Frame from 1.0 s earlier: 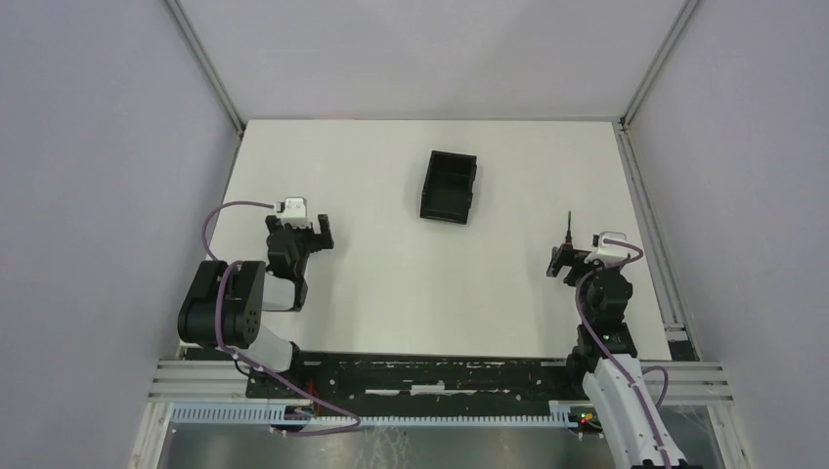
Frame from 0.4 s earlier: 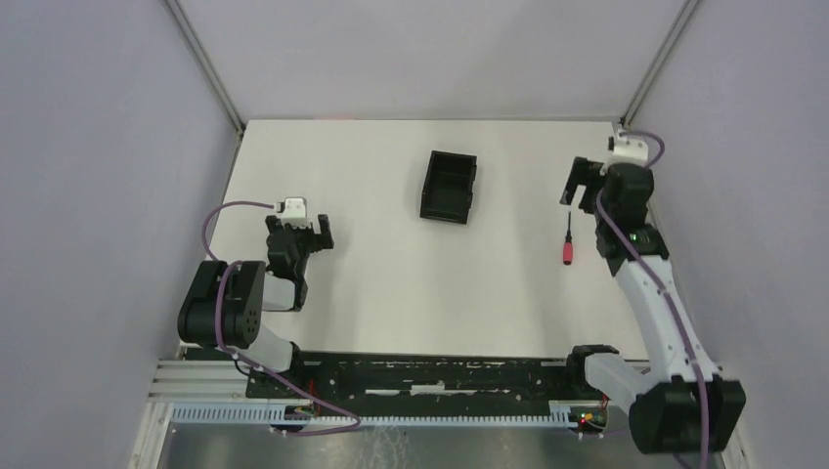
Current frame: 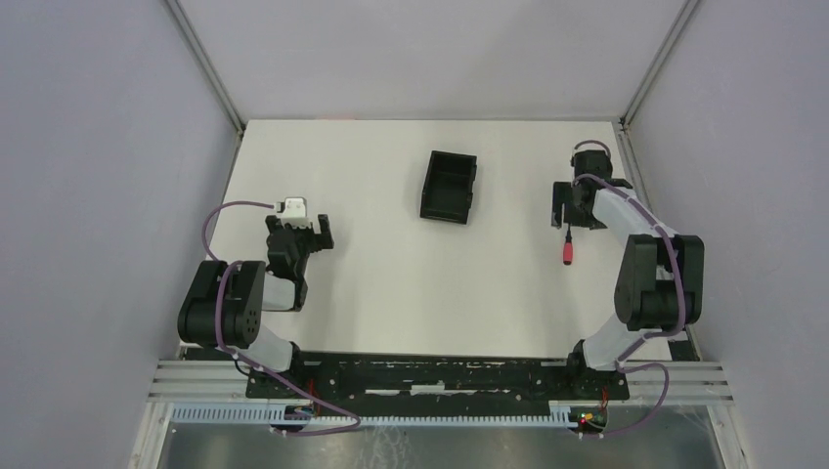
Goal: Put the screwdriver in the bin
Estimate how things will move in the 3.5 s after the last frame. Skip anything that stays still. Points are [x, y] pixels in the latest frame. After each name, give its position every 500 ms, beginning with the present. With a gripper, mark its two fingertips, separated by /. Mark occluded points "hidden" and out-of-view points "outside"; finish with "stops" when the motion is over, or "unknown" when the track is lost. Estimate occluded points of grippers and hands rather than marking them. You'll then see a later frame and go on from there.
red-handled screwdriver: [567, 240] [571, 234] [564, 206] [490, 179] [444, 181] [451, 197] stops
right gripper: [556, 225]/[600, 227] [565, 234]/[580, 234] [560, 209]/[569, 210] [487, 186]/[496, 185] [443, 187]/[452, 185] [447, 191]/[462, 188] [460, 176]/[505, 174] [514, 212]/[563, 212]

